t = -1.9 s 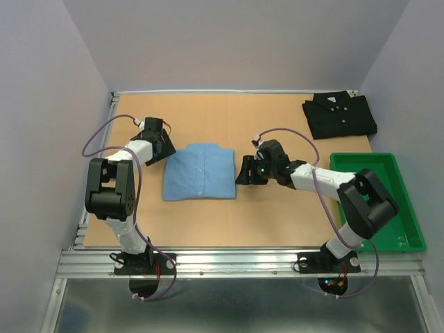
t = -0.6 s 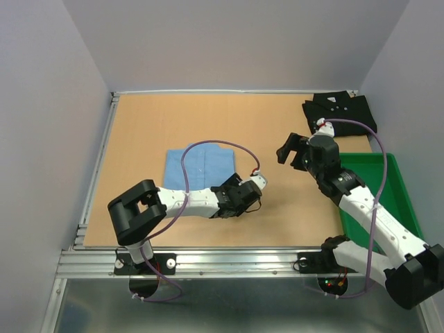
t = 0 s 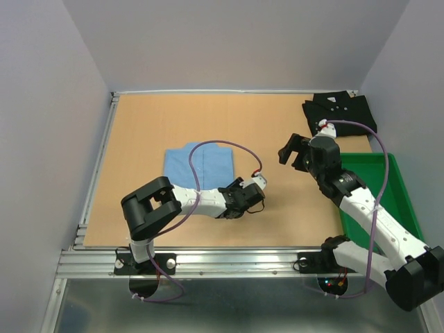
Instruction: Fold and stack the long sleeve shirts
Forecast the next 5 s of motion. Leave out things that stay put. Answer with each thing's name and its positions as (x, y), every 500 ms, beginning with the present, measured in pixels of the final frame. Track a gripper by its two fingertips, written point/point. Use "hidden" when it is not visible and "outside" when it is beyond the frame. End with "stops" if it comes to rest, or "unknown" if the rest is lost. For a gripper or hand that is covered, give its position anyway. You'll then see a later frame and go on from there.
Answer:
light blue folded shirt: (198, 171) (196, 169) (195, 169) (196, 169) (197, 171) (200, 174) (220, 167) (256, 142) (270, 135) (268, 147) (266, 153)
robot's left gripper: (226, 190)/(230, 194) (226, 187)/(226, 187) (225, 184)/(225, 184) (225, 182)/(225, 182) (225, 186)/(225, 186) (214, 179)/(230, 186) (158, 149)/(181, 147) (149, 164)/(170, 158) stops
robot's right gripper: (281, 150)/(303, 156) (277, 155)/(296, 162) (252, 158)/(265, 170) (223, 164)/(233, 176) (210, 165)/(216, 171) (216, 171)/(216, 171) (237, 167)/(237, 167) (274, 131)/(274, 131) (316, 98)/(316, 97) (263, 149)/(264, 148) (240, 167)/(245, 154)

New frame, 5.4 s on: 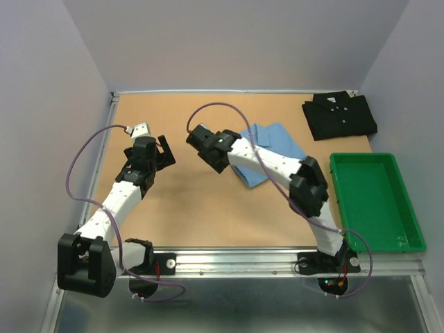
light blue folded shirt: (266, 153) (262, 154) (251, 164) (251, 168) (250, 169) (250, 169) (250, 169) (249, 168) (252, 166) (253, 164) (247, 164)
robot's left gripper: (147, 162)/(169, 155) (150, 159)/(171, 152) (162, 161)/(181, 155) (196, 152)/(211, 148) (216, 160)/(221, 159) (204, 166)/(218, 160) (212, 198)/(228, 191) (228, 202)/(237, 197) (233, 198)/(233, 198) (237, 194)/(237, 194) (239, 195)/(239, 195)
robot's right gripper: (227, 162)/(236, 152) (249, 170)/(254, 168) (228, 187)/(232, 185) (247, 152)/(254, 151) (274, 174)/(278, 175) (278, 165)/(289, 169) (278, 157)/(295, 163) (276, 165)/(291, 172) (272, 180)/(281, 192) (263, 178)/(270, 192) (255, 161)/(259, 178)

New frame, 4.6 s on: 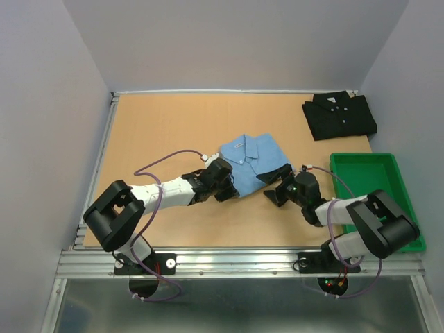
light blue folded shirt: (253, 164) (245, 163) (238, 162) (236, 161) (238, 159) (258, 135) (295, 99) (321, 78) (339, 80) (339, 92) (335, 105)
robot's left gripper: (238, 194)/(238, 194) (240, 195)/(240, 195) (239, 195)/(239, 195) (239, 194)/(239, 194) (218, 189)/(232, 185) (162, 173)/(177, 164) (153, 179)/(168, 171) stops
robot's right gripper: (258, 175)/(265, 190) (254, 159)/(257, 175) (248, 160)/(252, 172) (239, 167)/(242, 172) (242, 168)/(243, 169) (263, 136)/(264, 136) (298, 91)/(299, 91) (321, 67)/(322, 67) (342, 74)/(342, 74) (342, 84)/(342, 85) (342, 105)/(343, 108)

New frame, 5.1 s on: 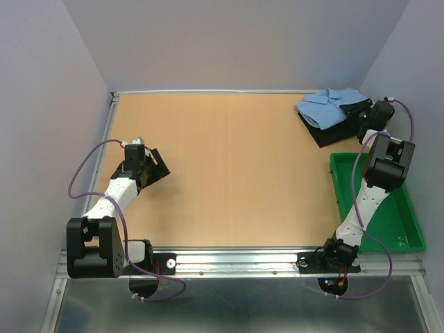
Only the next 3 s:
robot's left gripper: (153, 179)/(168, 171) (153, 177)/(168, 169) (153, 175)/(169, 167) (152, 171)/(168, 163) (158, 158)/(178, 154) (135, 158)/(158, 152) (115, 170)/(139, 161)
robot's right gripper: (343, 106)/(345, 111) (359, 106)/(366, 117) (343, 104)/(353, 112) (323, 123)/(332, 132) (360, 91)/(381, 102) (366, 149)/(390, 162) (350, 165)/(373, 174)

